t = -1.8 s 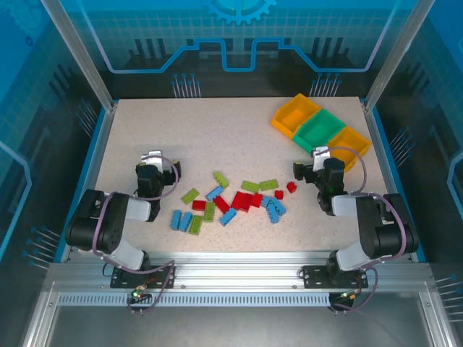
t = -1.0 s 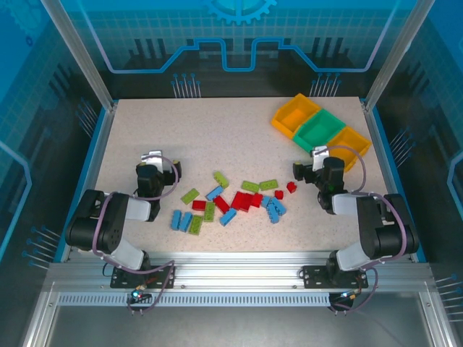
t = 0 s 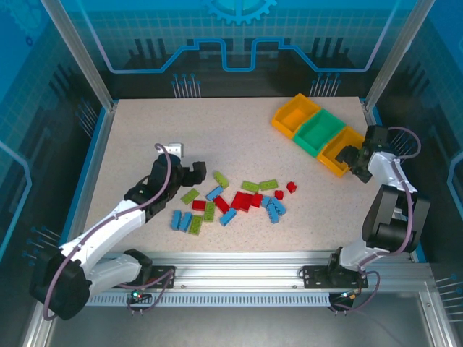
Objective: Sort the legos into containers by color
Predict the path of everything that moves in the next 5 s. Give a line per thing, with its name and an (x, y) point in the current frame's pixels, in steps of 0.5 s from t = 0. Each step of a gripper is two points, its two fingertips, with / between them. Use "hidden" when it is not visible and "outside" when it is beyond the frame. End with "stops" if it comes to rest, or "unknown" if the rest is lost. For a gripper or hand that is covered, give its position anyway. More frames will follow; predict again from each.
yellow and green three-bin container: (320, 134) (298, 138) (277, 141) (255, 144) stops
robot's left gripper: (174, 164)/(200, 164) (167, 177)/(193, 175) (160, 188)/(186, 183) (169, 190)/(194, 186) (196, 175)/(219, 181) (208, 177)/(231, 181) (210, 182)/(229, 179) (213, 179)/(228, 176) (216, 181)/(225, 179) (219, 181)/(224, 180) (222, 168)/(228, 167)
robot's right gripper: (341, 160)/(357, 173) (347, 160)/(353, 165) (326, 156)/(329, 157) (300, 152)/(303, 152) (291, 147)/(304, 147) (302, 148)/(317, 152) (303, 161)/(319, 165) stops

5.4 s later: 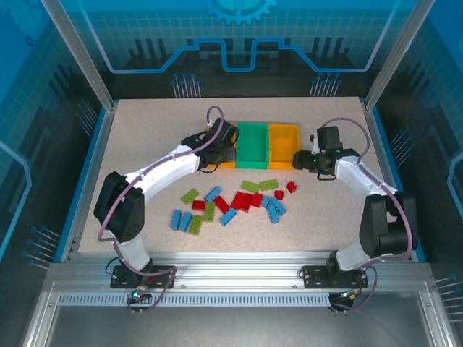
small red lego brick: (279, 194) (279, 194) (279, 194) (279, 194) (279, 194) (279, 194) hidden hidden (288, 158) hidden hidden
robot's left gripper: (222, 152)/(228, 152) (212, 150)/(219, 149) (206, 151)/(226, 150) (200, 168)/(223, 167) (198, 174)/(222, 172) (197, 176)/(221, 175) (201, 178)/(224, 178) (207, 185)/(231, 187) (205, 187)/(228, 190) (183, 186)/(207, 188) (198, 192)/(217, 195)
robot's right gripper: (297, 162)/(313, 165) (276, 172)/(292, 171) (266, 187)/(282, 183) (272, 191)/(287, 189) (272, 195)/(284, 194) (276, 192)/(283, 192) (282, 154)/(290, 154) (281, 151)/(291, 152) (279, 152)/(294, 153) (276, 153)/(293, 153) (273, 158)/(290, 157)

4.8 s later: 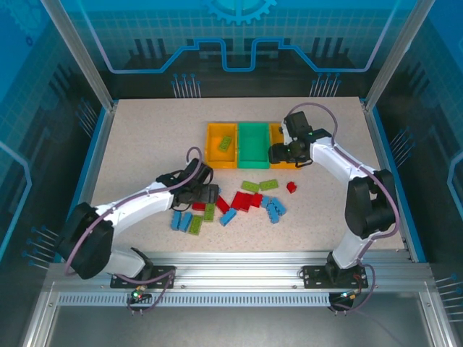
blue lego brick: (213, 194) hidden (213, 194) (218, 184) (239, 156) (254, 148) (258, 142) hidden hidden (255, 141) (255, 141)
small red lego brick: (291, 187) (291, 187) (291, 187) (291, 187) (291, 187) (291, 187) (291, 187) (290, 179) (286, 163) (278, 152) (277, 152)
robot's left gripper: (190, 191)/(212, 193) (203, 191)/(219, 195) (210, 189)/(219, 191) (215, 183)/(219, 184) (243, 143)/(247, 143) (253, 144)/(258, 144) (249, 138)/(263, 138) (232, 153)/(251, 155) (202, 178)/(226, 181) (176, 195)/(201, 190) (175, 203)/(198, 193)
robot's right gripper: (273, 158)/(290, 157) (274, 158)/(291, 157) (274, 158)/(292, 157) (281, 163)/(299, 162) (289, 181)/(307, 182) (288, 187)/(302, 188) (287, 187)/(294, 187) (288, 166)/(293, 166) (283, 145)/(288, 145) (277, 147)/(291, 148) (275, 146)/(291, 147)

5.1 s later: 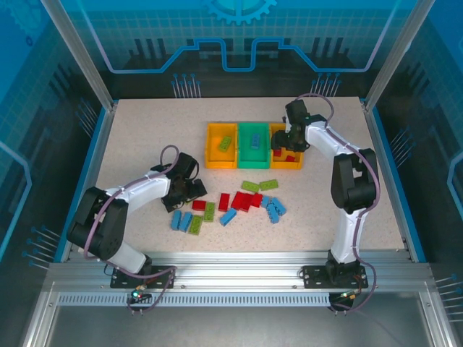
green lego brick: (190, 196) (190, 196) (190, 196) (187, 197) (188, 185) hidden hidden (226, 137) stops
robot's left gripper: (177, 205)/(199, 194) (179, 207)/(199, 192) (179, 208)/(197, 195) (179, 206)/(194, 197) (183, 189)/(199, 181) (203, 145)/(221, 140) (211, 140)/(230, 137) (201, 146)/(225, 141) (189, 166)/(213, 161) (185, 179)/(209, 173) (184, 180)/(208, 175)
robot's right gripper: (275, 146)/(290, 148) (274, 148)/(290, 149) (275, 142)/(291, 144) (277, 152)/(293, 153) (281, 156)/(298, 157) (280, 166)/(297, 166) (267, 180)/(283, 180) (260, 187)/(278, 185) (259, 194)/(276, 191) (267, 201)/(285, 197) (267, 219)/(283, 214)

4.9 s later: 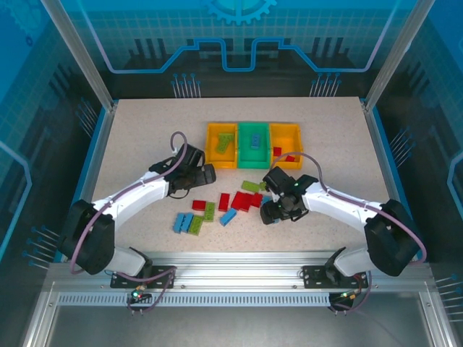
blue lego brick: (273, 213) (273, 213) hidden hidden hidden (251, 153) (251, 153) (251, 153) hidden hidden (251, 153)
blue lego brick: (228, 217) (228, 217) (228, 217) (228, 217) hidden (228, 217) (228, 217) hidden (252, 144) hidden (254, 150)
blue lego brick: hidden hidden hidden (276, 204) (276, 204) (276, 204) (276, 204) (276, 204) (276, 204) (277, 202) (274, 184)
robot's left gripper: (184, 180)/(209, 175) (181, 183)/(205, 177) (182, 185)/(207, 180) (198, 196)/(222, 199) (212, 210)/(233, 219) (218, 214)/(234, 222) (222, 219)/(230, 222) (233, 202)/(238, 205) (243, 154)/(249, 155) (246, 151)/(254, 152) (229, 159)/(252, 158)
robot's right gripper: (267, 218)/(284, 213) (267, 221)/(281, 217) (269, 215)/(273, 213) (263, 167)/(267, 167) (250, 149)/(256, 149) (247, 150)/(263, 149) (265, 172)/(284, 170) (273, 206)/(292, 203) (272, 212)/(289, 209) (278, 212)/(284, 210) (279, 201)/(284, 200)

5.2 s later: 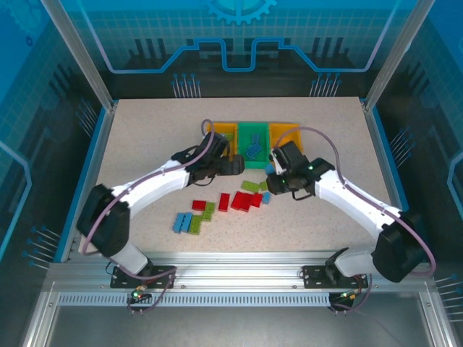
yellow and green three-bin container: (254, 145) (254, 145) (254, 145) (254, 145) (254, 145) (254, 145) (254, 145) (254, 145) (254, 145) (247, 150) (237, 158)
small red lego brick: hidden (290, 158) (290, 158) (290, 158) (290, 158) (290, 158) (290, 158) (290, 158) (290, 158) (284, 161) (275, 165)
small red lego brick: hidden (277, 152) (277, 152) (277, 152) (277, 152) (277, 152) (277, 152) (277, 152) (277, 152) (271, 154) (260, 158)
blue lego brick: (251, 153) (251, 153) (251, 153) (251, 153) (251, 153) (251, 153) (251, 153) (251, 153) (251, 153) (245, 157) (236, 163)
blue lego brick: (254, 150) (254, 150) (254, 151) (255, 151) (255, 151) (255, 151) (255, 151) (255, 151) (255, 151) (249, 155) (239, 161)
blue lego brick: (273, 173) hidden hidden hidden hidden hidden (252, 140) (252, 140) (252, 140) hidden hidden
long red lego brick: (224, 202) (224, 202) (224, 202) (224, 202) (224, 202) (224, 202) (224, 202) (224, 202) (229, 192) (247, 171) (271, 147)
robot's left gripper: (214, 165)/(239, 164) (173, 200)/(199, 195) (164, 219)/(187, 211) (176, 212)/(200, 207) (190, 200)/(212, 199) (210, 195)/(230, 197) (218, 194)/(234, 197) (222, 196)/(230, 197) (224, 191)/(231, 193) (241, 161)/(248, 162) (266, 139)/(274, 139)
robot's right gripper: (272, 185)/(277, 183) (253, 143)/(258, 142) (247, 143)/(256, 143) (244, 146)/(261, 145) (249, 152)/(265, 151) (253, 151)/(269, 150) (267, 149)/(285, 149) (301, 145)/(319, 149) (293, 148)/(308, 151) (294, 156)/(297, 156) (282, 160)/(286, 160)

